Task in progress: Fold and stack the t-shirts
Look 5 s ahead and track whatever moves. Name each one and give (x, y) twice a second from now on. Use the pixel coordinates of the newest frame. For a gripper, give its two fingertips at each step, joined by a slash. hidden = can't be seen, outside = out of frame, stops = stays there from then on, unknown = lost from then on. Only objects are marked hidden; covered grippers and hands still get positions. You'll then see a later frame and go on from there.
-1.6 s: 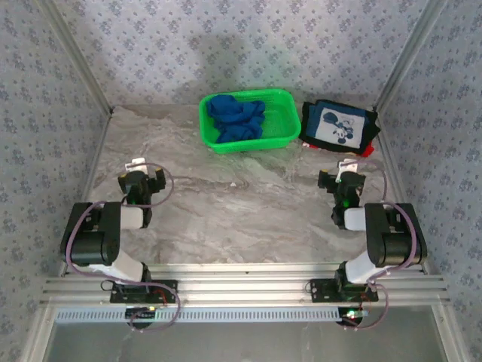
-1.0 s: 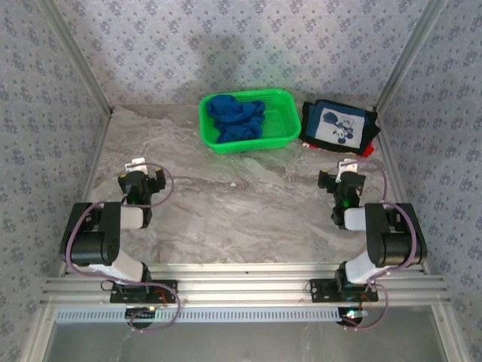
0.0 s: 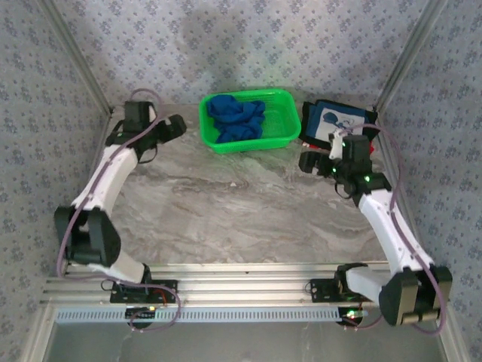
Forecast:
green plastic basket: (249, 120) (247, 137) (244, 155) (241, 170) (220, 165) (183, 150) (161, 139) (151, 134) stops
blue t-shirt: (236, 118) (236, 136) (235, 153) (234, 168) (235, 154) (231, 111) (239, 127) (256, 174) (258, 174) stops
robot's left gripper: (158, 136)/(181, 125) (198, 144)/(213, 136) (200, 157)/(202, 155) (186, 193)/(188, 192) (179, 195)/(181, 194) (135, 187)/(137, 184) (130, 177)/(131, 174) (118, 171)/(120, 169) (120, 184)/(131, 163) (167, 188)/(187, 174) (215, 209)/(230, 202)
robot's right gripper: (303, 158)/(328, 162) (255, 137)/(278, 139) (238, 125)/(261, 128) (240, 155)/(258, 156) (245, 151)/(246, 151) (242, 64)/(243, 65) (253, 120)/(253, 120) (279, 145)/(280, 145) (283, 138)/(292, 153) (291, 147)/(308, 162) (291, 164)/(311, 176)

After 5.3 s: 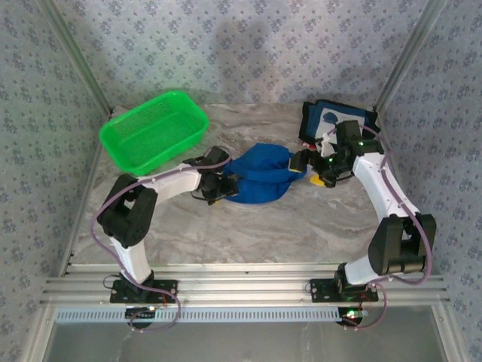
green plastic basket: (154, 132) (154, 132) (154, 132) (151, 132) (136, 131) (130, 130) stops
blue t-shirt: (261, 174) (261, 173) (256, 170) (243, 163) (219, 150) (209, 145) (209, 145) (207, 146) (206, 131) (213, 114) (225, 128)
robot's left gripper: (220, 200)/(234, 194) (226, 195)/(231, 192) (212, 174)/(212, 174) (210, 149)/(210, 149) (185, 124)/(185, 124) (182, 127)/(182, 127) (183, 129)/(183, 129) (181, 130)/(181, 130) (164, 113)/(164, 113) (130, 48)/(130, 48) (146, 66)/(146, 66)
robot's right gripper: (290, 169)/(310, 180) (290, 170)/(310, 182) (291, 169)/(309, 182) (290, 167)/(308, 180) (280, 177)/(299, 188) (252, 176)/(265, 182) (230, 162)/(238, 167) (223, 164)/(225, 165) (238, 132)/(238, 132) (307, 76)/(307, 76) (322, 94)/(322, 94)

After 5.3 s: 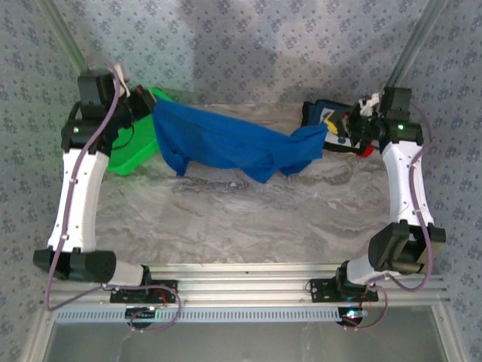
blue t-shirt: (232, 143) (245, 178) (241, 189) (241, 189) (241, 189) (241, 189) (241, 189) (241, 189) (241, 189) (241, 189) (235, 165)
robot's left gripper: (150, 97)/(150, 97) (156, 158)/(156, 158) (156, 181)/(156, 181) (158, 186)/(158, 186) (157, 189)/(157, 189) (157, 189)/(157, 189) (158, 189)/(158, 189) (159, 189)/(159, 189) (158, 189)/(158, 189) (156, 193)/(156, 193) (153, 176)/(153, 176)
robot's right gripper: (325, 121)/(325, 121) (308, 174)/(308, 174) (288, 165)/(299, 174) (312, 210)/(322, 219) (314, 213)/(321, 220) (318, 217)/(320, 219) (315, 209)/(320, 213) (312, 208)/(320, 214) (313, 210)/(320, 214) (318, 213)/(319, 213) (317, 189)/(317, 190)

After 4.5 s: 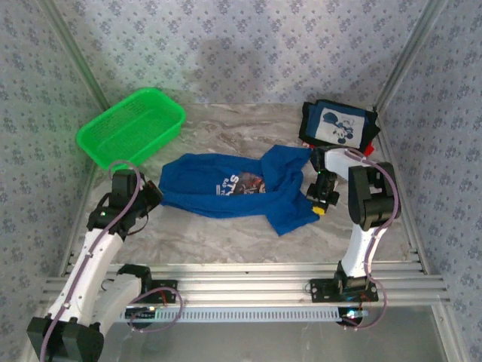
blue t-shirt: (241, 189) (234, 164) (228, 138) (228, 128) (238, 142) (248, 155) (247, 175) (231, 190) (227, 192) (232, 198) (234, 202)
robot's left gripper: (157, 193)/(157, 193) (152, 172)/(152, 172) (129, 99)/(129, 99) (99, 51)/(99, 51) (101, 66)/(101, 66) (103, 95)/(103, 95) (137, 120)/(137, 120) (145, 139)/(145, 139) (146, 142)/(146, 142) (147, 175)/(147, 175) (145, 189)/(145, 189)
robot's right gripper: (318, 213)/(319, 213) (319, 181)/(319, 182) (354, 88)/(354, 89) (400, 19)/(400, 19) outside outside/(448, 1) (360, 52)/(360, 53) (310, 106)/(310, 106) (299, 118)/(299, 119) (300, 140)/(301, 141) (305, 148)/(305, 148)

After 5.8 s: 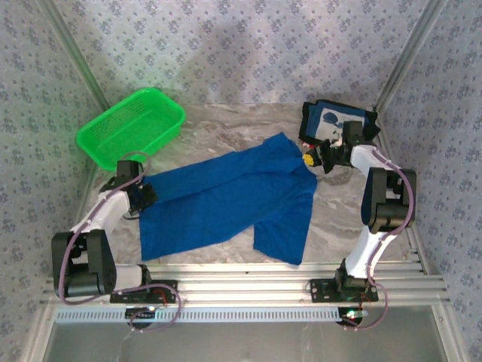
robot's left gripper: (148, 201)/(148, 201) (149, 181)/(163, 173) (180, 181)/(192, 173) (211, 164)/(224, 158) (224, 170)/(240, 163) (225, 179)/(241, 171) (226, 184)/(242, 176) (238, 186)/(254, 180) (243, 187)/(258, 179) (242, 186)/(256, 179) (251, 175)/(262, 167)
robot's right gripper: (304, 157)/(304, 158) (306, 167)/(306, 167) (307, 177)/(308, 180) (301, 167)/(311, 174) (278, 181)/(292, 177) (274, 180)/(286, 173) (279, 168)/(281, 167) (277, 162)/(277, 162) (276, 167)/(276, 167) (269, 180)/(269, 181) (269, 177)/(269, 177)

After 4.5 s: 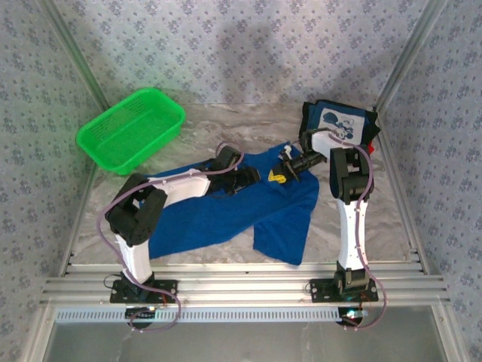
robot's left gripper: (242, 186)/(256, 179) (251, 175)/(262, 167) (261, 170)/(268, 161) (258, 178)/(264, 170) (259, 183)/(265, 175) (262, 183)/(268, 176) (258, 185)/(266, 179) (263, 182)/(268, 179) (263, 183)/(264, 182) (264, 176)/(264, 176) (255, 181)/(259, 180)
robot's right gripper: (269, 180)/(269, 181) (269, 177)/(269, 177) (273, 175)/(274, 176) (280, 172)/(288, 179) (285, 189)/(294, 195) (280, 197)/(290, 197) (283, 196)/(292, 195) (284, 196)/(291, 195) (287, 195)/(290, 195) (291, 193)/(292, 193) (295, 184)/(295, 184)

